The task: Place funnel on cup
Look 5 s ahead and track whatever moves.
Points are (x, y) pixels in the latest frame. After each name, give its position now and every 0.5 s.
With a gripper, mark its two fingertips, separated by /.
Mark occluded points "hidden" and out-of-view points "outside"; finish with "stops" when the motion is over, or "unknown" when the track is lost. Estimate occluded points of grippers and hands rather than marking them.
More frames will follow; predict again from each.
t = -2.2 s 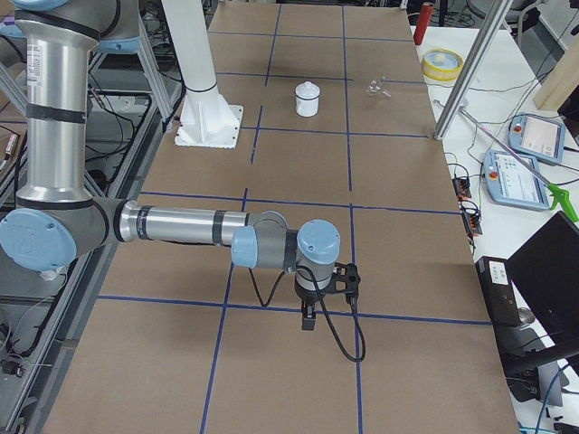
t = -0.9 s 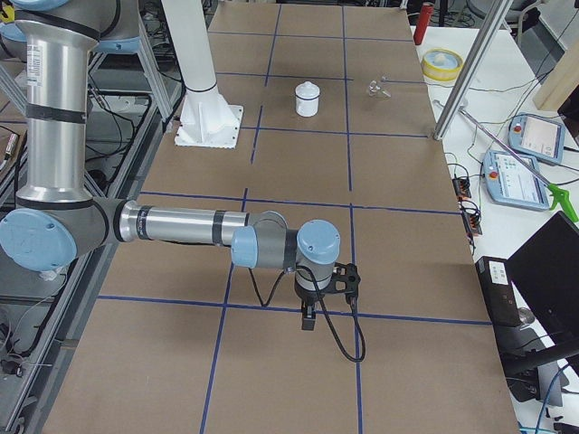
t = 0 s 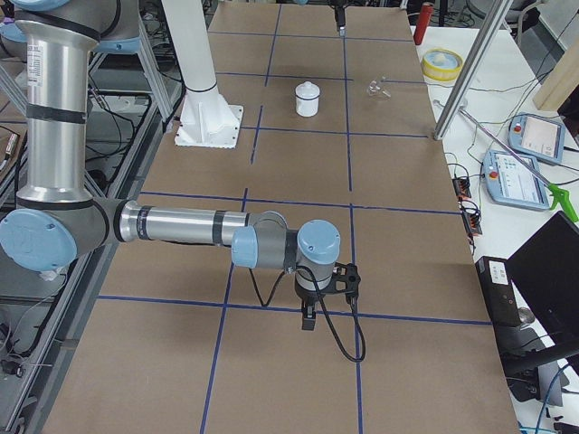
white lid with knob: (308, 89) (308, 89) (308, 89) (308, 89) (308, 89) (308, 89) (307, 89) (307, 88) (307, 81) (306, 60) (304, 62)
robot's left gripper: (336, 36)/(339, 40) (314, 72)/(319, 80) (307, 81)/(313, 91) (307, 82)/(312, 92) (306, 82)/(311, 93) (306, 85)/(310, 93) (306, 87)/(308, 92) (305, 86)/(307, 90) (306, 78)/(308, 82) (307, 53)/(308, 57) (303, 59)/(303, 62)

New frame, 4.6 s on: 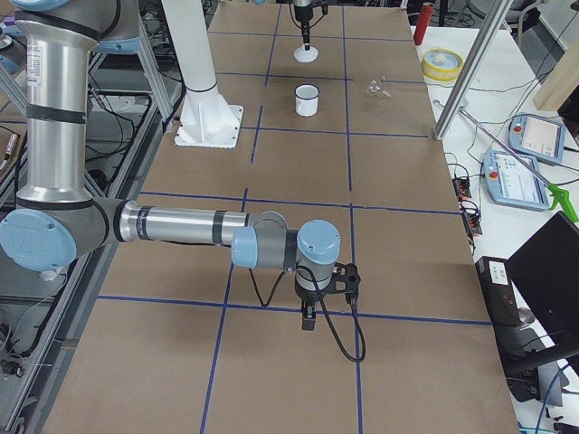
white lid with knob: (306, 54) (303, 65) (301, 76) (299, 83) stops
robot's left gripper: (305, 50)/(305, 54) (302, 65)/(302, 69) (299, 78)/(299, 82) (298, 79)/(298, 83) (301, 74)/(302, 82) (328, 55)/(337, 58) (351, 67)/(366, 61) (367, 78)/(382, 70) (373, 84)/(387, 76) (378, 84)/(386, 80) (385, 78)/(386, 78)

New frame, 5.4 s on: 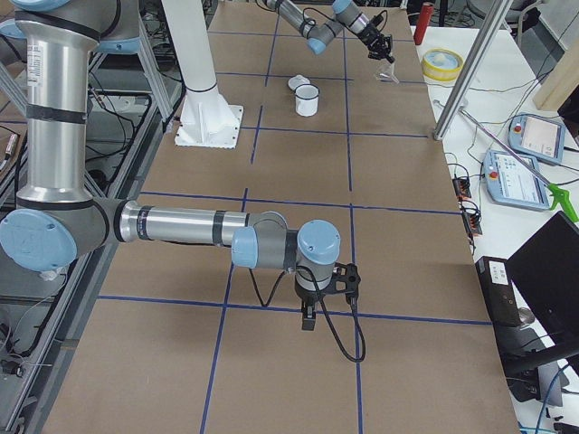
clear glass funnel: (387, 73) (368, 64) (347, 66) (326, 68) (309, 72) (306, 84) stops
robot's left gripper: (389, 66)/(390, 66) (372, 55)/(373, 55) (344, 46)/(345, 46) (321, 62)/(321, 62) (316, 80)/(316, 81) (310, 94)/(310, 94) (307, 98)/(307, 99) (306, 99)/(307, 100) (308, 98)/(308, 99) (310, 97)/(310, 97) (312, 98)/(313, 98)

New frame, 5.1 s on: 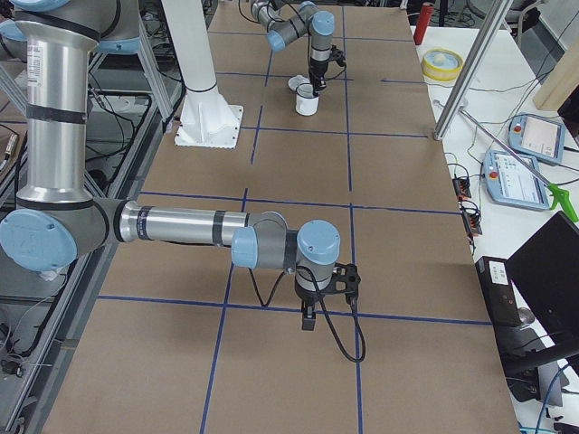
robot's left gripper: (312, 98)/(313, 99) (312, 97)/(314, 100) (311, 85)/(318, 95) (332, 44)/(336, 53) outside/(346, 7) outside outside stops

